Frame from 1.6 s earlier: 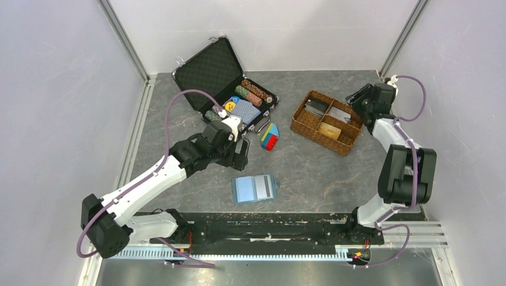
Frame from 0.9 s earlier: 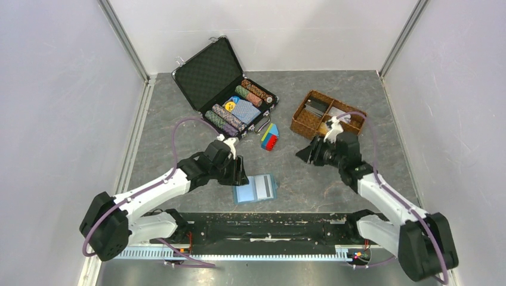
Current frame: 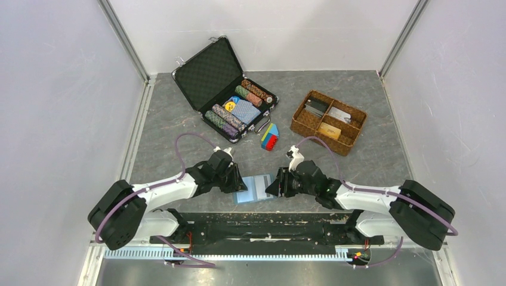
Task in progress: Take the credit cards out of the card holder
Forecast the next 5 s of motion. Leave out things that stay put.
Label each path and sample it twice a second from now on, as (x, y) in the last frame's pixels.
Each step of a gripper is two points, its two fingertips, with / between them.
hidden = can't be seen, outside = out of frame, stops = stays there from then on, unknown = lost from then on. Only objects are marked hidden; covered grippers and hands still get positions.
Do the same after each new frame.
robot's left gripper: (243, 189)/(246, 188) (242, 190)/(245, 189) (251, 184)/(254, 183) (251, 190)/(254, 189) (253, 190)/(253, 190) (254, 191)/(254, 191) (254, 191)/(254, 191) (253, 191)/(253, 191) (246, 184)/(250, 184) (231, 191)/(236, 190) (235, 192)/(238, 192)
robot's right gripper: (266, 190)/(272, 189) (266, 189)/(272, 189) (266, 186)/(271, 185) (266, 189)/(271, 188) (263, 188)/(269, 188) (263, 186)/(268, 186) (264, 184)/(266, 184) stops

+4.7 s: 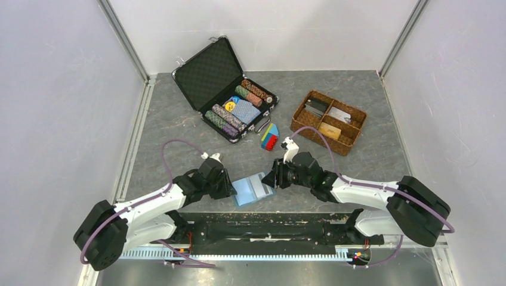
robot's left gripper: (232, 193)/(236, 192) (237, 192)/(240, 191) stops

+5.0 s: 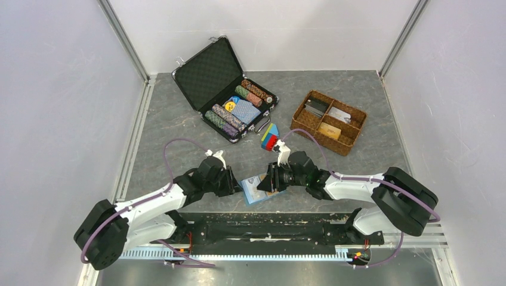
white credit card: (254, 189) (254, 189) (255, 190) (255, 190) (255, 189) (256, 189) (258, 189) (259, 189) (260, 188) (264, 184) (269, 178)
robot's left gripper: (238, 190)/(242, 190) (248, 188)/(249, 188) (249, 189)/(250, 189) (249, 190)/(249, 190) (249, 190)/(249, 190) (250, 190)/(250, 190) (251, 189)/(251, 189) (251, 189)/(252, 188) (252, 188)/(253, 188) (252, 189)/(253, 188) (247, 190)/(252, 189)
robot's right gripper: (258, 187)/(262, 186) (258, 183)/(261, 182) (259, 184)/(263, 183) (259, 184)/(262, 183) (259, 184)/(261, 183) (265, 185)/(265, 185) (270, 185)/(270, 185) (264, 186)/(266, 186) (264, 186)/(265, 186) (271, 182)/(271, 182) (275, 174)/(275, 174)

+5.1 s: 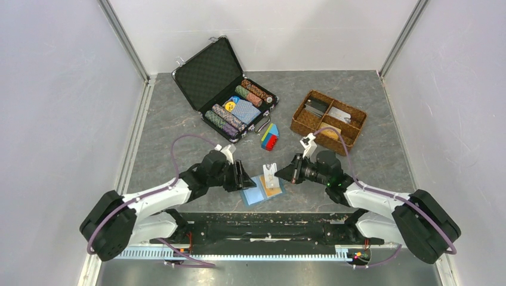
white credit card: (270, 176) (270, 176) (273, 175) (274, 172) (272, 179) (272, 185) (273, 189) (275, 181) (277, 172) (317, 129) (346, 110)
robot's left gripper: (248, 187)/(256, 185) (259, 177)/(265, 176) (269, 178)/(271, 177) (274, 178)/(274, 178) (270, 188)/(270, 188) (270, 195)/(270, 195) (270, 197)/(270, 197) (268, 197)/(271, 197) (256, 182)/(269, 186) (228, 168)/(247, 174) (214, 163)/(235, 167)
robot's right gripper: (275, 174)/(275, 174) (275, 176)/(275, 176) (279, 172)/(279, 172) (280, 170)/(280, 170) (283, 156)/(285, 154) (279, 172)/(280, 170) (276, 180)/(277, 178) (276, 180)/(276, 180) (281, 166)/(281, 166) (318, 123)/(318, 123) (355, 106)/(355, 106)

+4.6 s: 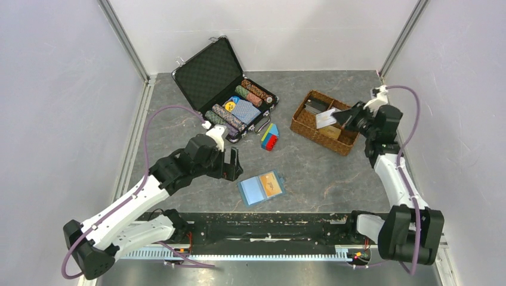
white credit card: (327, 119) (346, 110) (346, 110) (342, 111) (340, 112) (339, 112) (338, 112) (339, 113) (339, 114) hidden (339, 114)
robot's left gripper: (221, 165)/(242, 170) (212, 162)/(234, 166) (209, 161)/(231, 165) (210, 161)/(231, 165) (210, 162)/(231, 166) (210, 162)/(231, 166) (210, 162)/(231, 165) (210, 162)/(231, 166) (210, 162)/(231, 166) (223, 168)/(242, 172) (242, 183)/(254, 183)
robot's right gripper: (334, 114)/(334, 114) (358, 105)/(358, 105) (356, 107)/(356, 107) (352, 108)/(352, 108) (349, 110)/(349, 110) (348, 110)/(348, 110) (348, 107)/(349, 110) (350, 103)/(353, 107) (344, 104)/(348, 108) (300, 146)/(304, 147) (276, 174)/(279, 173)

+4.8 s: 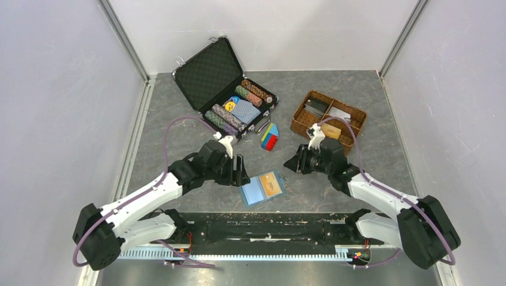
robot's left gripper: (235, 179)/(249, 180) (244, 183)/(256, 182) (246, 184)/(257, 183) (249, 185)/(258, 184) (251, 186)/(260, 184) (253, 185)/(261, 184) (254, 185)/(262, 184) (256, 185)/(263, 184) (260, 186)/(264, 185) stops
robot's right gripper: (285, 164)/(288, 163) (271, 179)/(273, 178) (272, 182)/(275, 181) (274, 184)/(276, 183) (275, 183)/(277, 183) (275, 184)/(276, 183) (275, 183)/(277, 183) (273, 185)/(275, 185) stops

